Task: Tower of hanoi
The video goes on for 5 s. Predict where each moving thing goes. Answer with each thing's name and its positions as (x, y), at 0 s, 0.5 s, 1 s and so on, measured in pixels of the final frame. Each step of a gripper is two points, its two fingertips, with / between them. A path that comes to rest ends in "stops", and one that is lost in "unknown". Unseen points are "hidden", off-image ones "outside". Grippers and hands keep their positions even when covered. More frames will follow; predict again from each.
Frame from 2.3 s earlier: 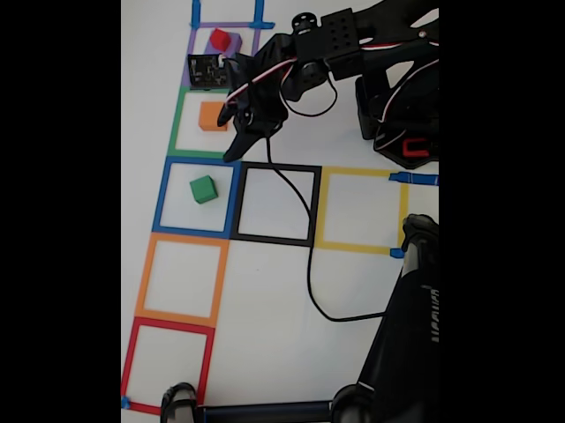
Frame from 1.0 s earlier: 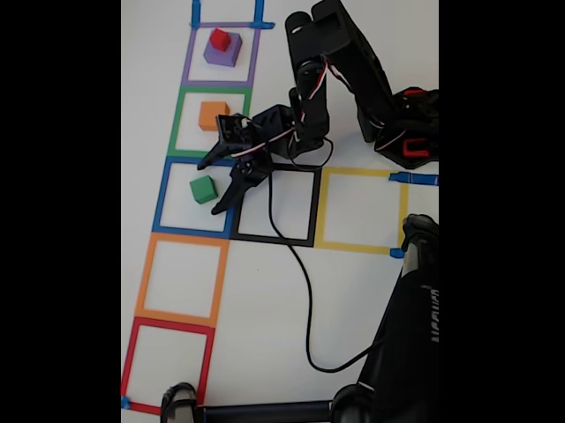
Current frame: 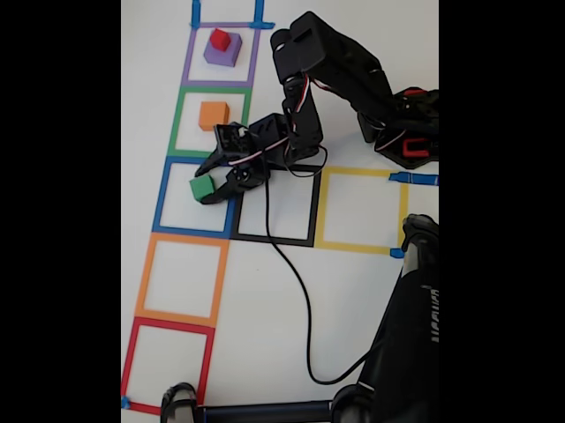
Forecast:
green cube: (202, 188) (202, 186) (187, 163) (209, 107) (239, 27) (233, 46) (221, 69) (212, 87) (206, 102) (211, 107) (212, 108)
black robot gripper: (196, 174)/(202, 202) (196, 174)/(202, 201) (183, 150)/(187, 180) (205, 93)/(205, 123) (240, 14)/(234, 46) (234, 32)/(227, 63) (221, 54)/(215, 84) (211, 73)/(205, 100) (204, 88)/(199, 114) (210, 93)/(205, 118) (202, 89)/(198, 108)

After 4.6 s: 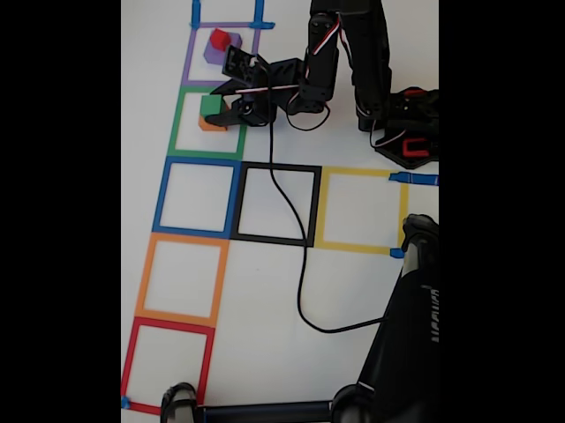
black robot gripper: (211, 93)/(206, 119) (200, 88)/(196, 106) (195, 74)/(194, 87) (213, 40)/(212, 52) outside (246, 2)/(226, 25) (229, 11)/(210, 44) (227, 18)/(208, 51) (225, 24)/(210, 52) (222, 28)/(213, 48) (222, 19)/(211, 40)

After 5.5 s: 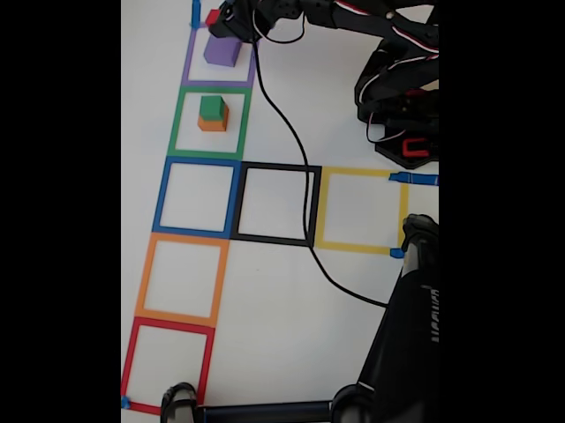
red cube: (215, 20) (238, 8) (236, 30) (217, 72) (205, 97) stops
black robot gripper: (221, 9)/(210, 30) (241, 2)/(234, 19) (238, 17)/(233, 43) (216, 59)/(213, 83) (203, 86)/(200, 107) (205, 87)/(201, 108) (207, 84)/(203, 109) (197, 76)/(194, 96) (191, 71)/(188, 87) outside outside

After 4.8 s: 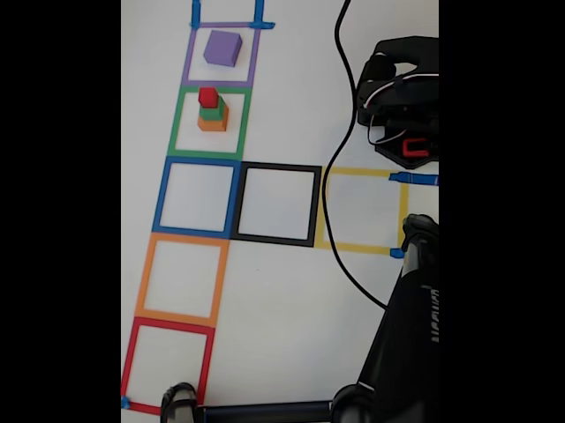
purple cube: (222, 48) (222, 48) (222, 48) (222, 48) (222, 48) (222, 48) (222, 48) (222, 48) (222, 48) (212, 36) (201, 23)
black robot gripper: outside (267, 0)/(236, 15) (258, 4)/(228, 27) (247, 8)/(219, 43) (236, 12)/(210, 58) (234, 11)/(208, 56) (236, 15)/(209, 59) (237, 18)/(212, 61) (238, 25)/(215, 65) (227, 16)/(206, 53) (217, 8)/(197, 40)

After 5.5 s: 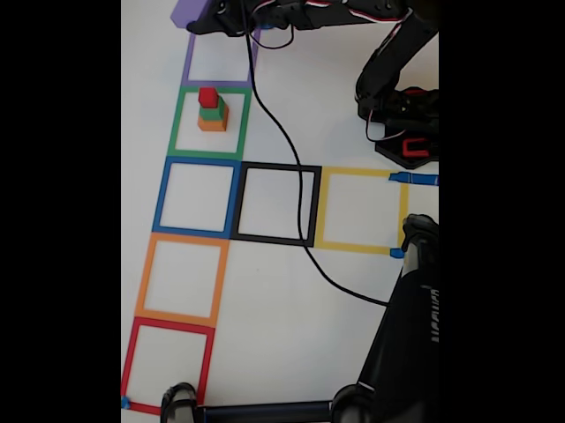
purple cube: (191, 11) (169, 2) (182, 26) (187, 107) (181, 170) (187, 183) (194, 191) (195, 191) (198, 189) (202, 189) (202, 191)
black robot gripper: (206, 0)/(188, 27) (188, 0)/(173, 5) (202, 1)/(192, 44) (192, 76)/(201, 127) (183, 146)/(191, 187) (189, 159)/(198, 198) (195, 168)/(204, 206) (197, 168)/(206, 207) (200, 166)/(210, 206) (200, 168)/(215, 214) (181, 162)/(189, 193)

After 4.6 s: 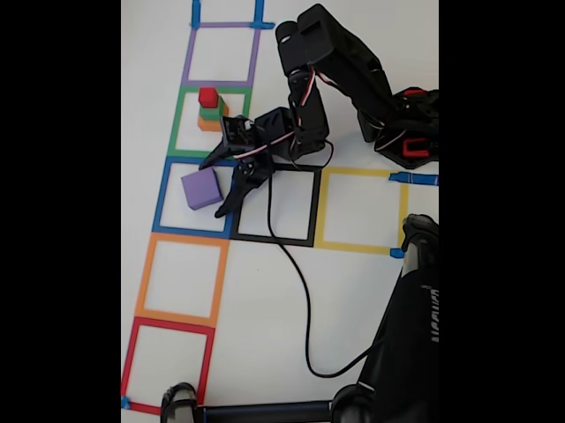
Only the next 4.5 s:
black robot gripper: (200, 168)/(216, 216) (179, 155)/(186, 181) (190, 101)/(191, 111) (217, 48)/(215, 64) (217, 43)/(211, 73) (218, 39)/(207, 81) (215, 51)/(204, 94) (215, 65)/(206, 108) (213, 76)/(205, 113) (208, 83)/(202, 112)

